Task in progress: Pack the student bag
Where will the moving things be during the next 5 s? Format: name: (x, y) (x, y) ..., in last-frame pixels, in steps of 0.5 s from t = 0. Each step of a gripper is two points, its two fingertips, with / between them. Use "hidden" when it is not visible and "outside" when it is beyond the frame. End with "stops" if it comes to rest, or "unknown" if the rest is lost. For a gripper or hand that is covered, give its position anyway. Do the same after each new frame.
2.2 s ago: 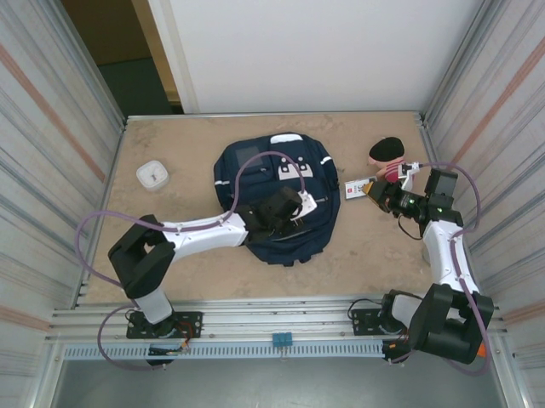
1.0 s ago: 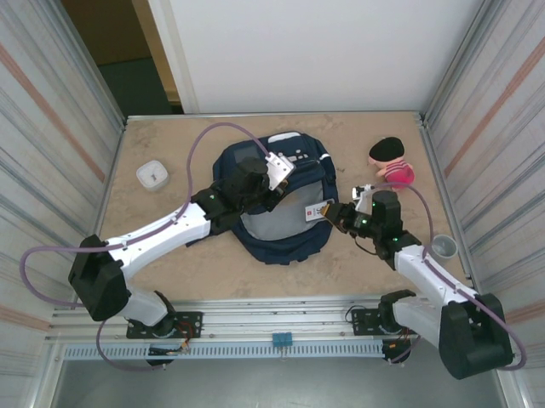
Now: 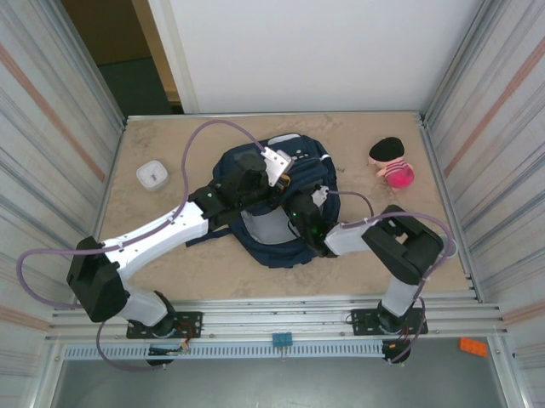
left gripper: (286, 186)/(284, 190) (286, 184)/(284, 188) (282, 180)/(279, 184) (280, 178)/(278, 182) (280, 178)/(278, 182) (280, 178)/(278, 182) (279, 179)/(277, 183) (278, 181)/(275, 184) (276, 183)/(273, 186) (287, 210)/(284, 213) (303, 239)/(301, 242)
right gripper: (290, 198)/(291, 201) (281, 194)/(284, 196) (285, 194)/(287, 198) (290, 198)/(289, 203) (293, 199)/(291, 205) (295, 199)/(292, 205) (296, 197)/(294, 203) (298, 195)/(295, 201) (299, 192)/(295, 199) (341, 194)/(339, 202) (345, 207)/(342, 217)

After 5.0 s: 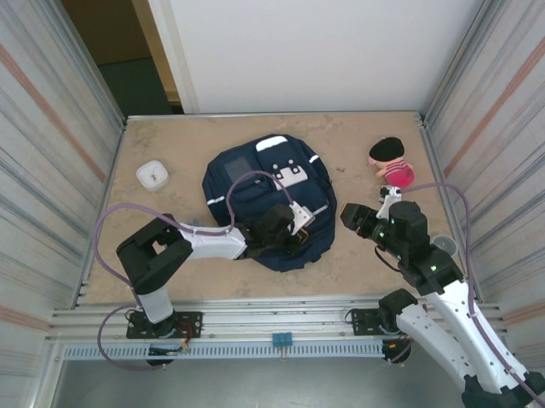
navy blue backpack: (272, 200) (273, 202) (273, 203) (273, 203) (273, 203) (273, 203) (271, 202) (278, 208) (280, 209) stops
left gripper: (303, 239)/(301, 242) (290, 231)/(286, 241) (255, 216)/(253, 224) (248, 211)/(247, 217) (247, 210)/(245, 214) (245, 210)/(243, 214) (237, 213)/(236, 217) (241, 213)/(240, 219) (246, 229)/(243, 236) (250, 225)/(247, 233) (250, 226)/(246, 233)
right gripper: (345, 207)/(342, 217) (311, 234)/(311, 240) (287, 259)/(289, 264) (294, 252)/(297, 256) (303, 246)/(306, 249) (288, 250)/(290, 254) (278, 245)/(280, 249) (298, 231)/(300, 235) (306, 229)/(307, 232) stops

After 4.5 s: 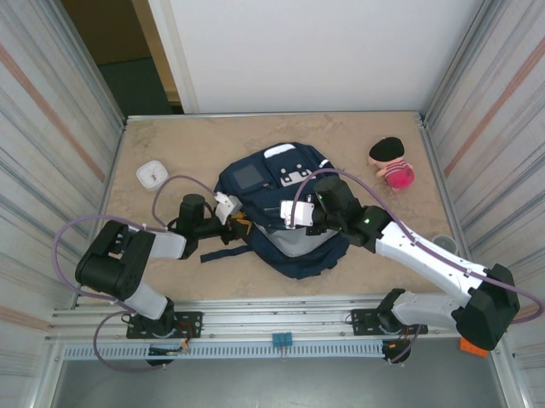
left gripper: (250, 225)/(247, 233) (250, 226)/(246, 233) (253, 229)/(249, 235) (258, 237)/(255, 243) (261, 246)/(257, 252) (261, 248)/(257, 254) (263, 252)/(260, 258) (265, 255)/(261, 261) stops
right gripper: (305, 228)/(307, 231) (303, 227)/(305, 230) (301, 225)/(303, 228) (297, 224)/(299, 229) (292, 226)/(295, 234) (297, 236)/(297, 244) (296, 236)/(295, 243) (303, 229)/(302, 236) (313, 222)/(312, 229) (318, 218)/(317, 225) (317, 217)/(316, 223)

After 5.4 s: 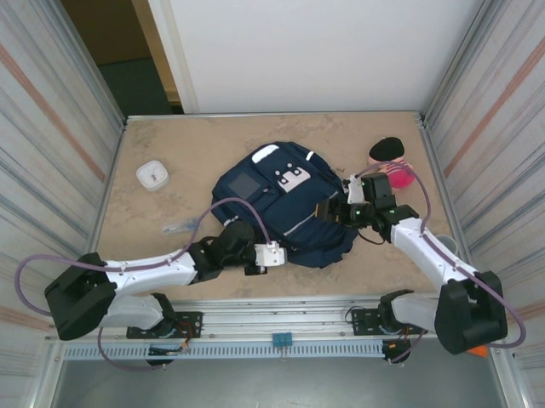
navy blue backpack: (285, 204) (284, 205) (284, 205) (284, 206) (282, 205) (280, 205) (278, 204) (274, 202) (271, 203) stops
left gripper: (269, 262)/(267, 267) (278, 255)/(276, 258) (278, 249)/(275, 252) (277, 242)/(274, 246) (283, 231)/(280, 234) (287, 224)/(284, 228) (286, 223)/(283, 227) (284, 222)/(282, 225) (279, 223)/(277, 227) (277, 224)/(275, 228) (275, 226)/(273, 229)
right gripper: (317, 207)/(317, 214) (320, 216)/(319, 223) (320, 217)/(319, 224) (319, 219)/(319, 226) (314, 232)/(314, 239) (304, 239)/(305, 246) (305, 235)/(307, 242) (315, 230)/(317, 237) (318, 230)/(320, 236) (312, 229)/(314, 236) (311, 227)/(313, 234)

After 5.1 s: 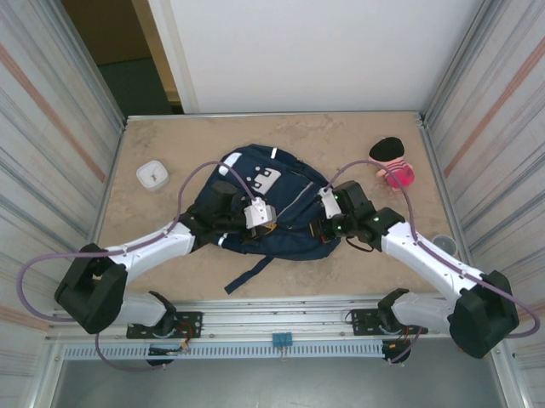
navy blue backpack: (267, 206) (268, 207) (268, 207) (273, 203) (280, 197) (282, 195) (282, 194) (283, 193) (283, 192) (284, 192) (278, 195)
left gripper: (275, 226)/(272, 229) (272, 231)/(267, 239) (247, 234)/(246, 242) (242, 212)/(243, 219) (242, 183)/(243, 189) (251, 187)/(252, 194) (262, 199)/(262, 206) (273, 211)/(273, 219) (276, 217)/(276, 224) (277, 219)/(276, 225) (267, 218)/(266, 224)
right gripper: (311, 227)/(313, 233) (329, 217)/(330, 223) (325, 225)/(326, 231) (318, 230)/(318, 236) (309, 234)/(310, 240) (307, 235)/(308, 241) (306, 236)/(307, 242) (306, 237)/(307, 243) (305, 237)/(307, 243) (304, 235)/(306, 241) (304, 233)/(306, 239)

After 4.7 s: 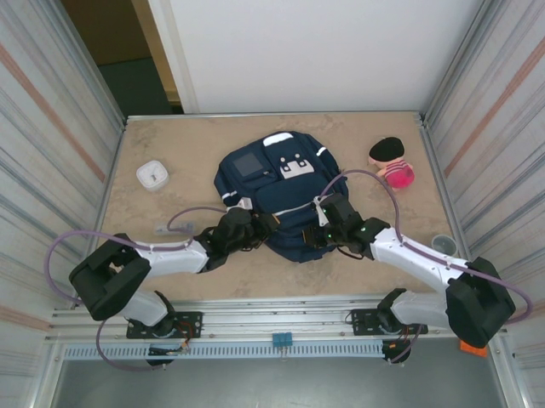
navy blue backpack: (284, 192) (275, 198) (267, 203) (265, 204) (265, 204) (266, 206) (267, 210) (266, 212) (266, 213) (266, 218) (267, 218)
left gripper: (278, 219)/(277, 225) (259, 217)/(259, 223) (241, 214)/(241, 221) (263, 234)/(258, 244) (288, 237)/(284, 242) (284, 238)/(281, 243) (268, 248)/(265, 253) (274, 249)/(271, 253) (286, 246)/(283, 250) (271, 248)/(270, 258) (293, 223)/(297, 255)
right gripper: (303, 234)/(305, 240) (305, 232)/(306, 238) (306, 230)/(308, 236) (305, 231)/(306, 237) (305, 231)/(306, 236) (314, 228)/(315, 233) (314, 231)/(315, 235) (315, 230)/(316, 234) (317, 228)/(318, 232) (314, 225)/(315, 229) (314, 224)/(314, 228)

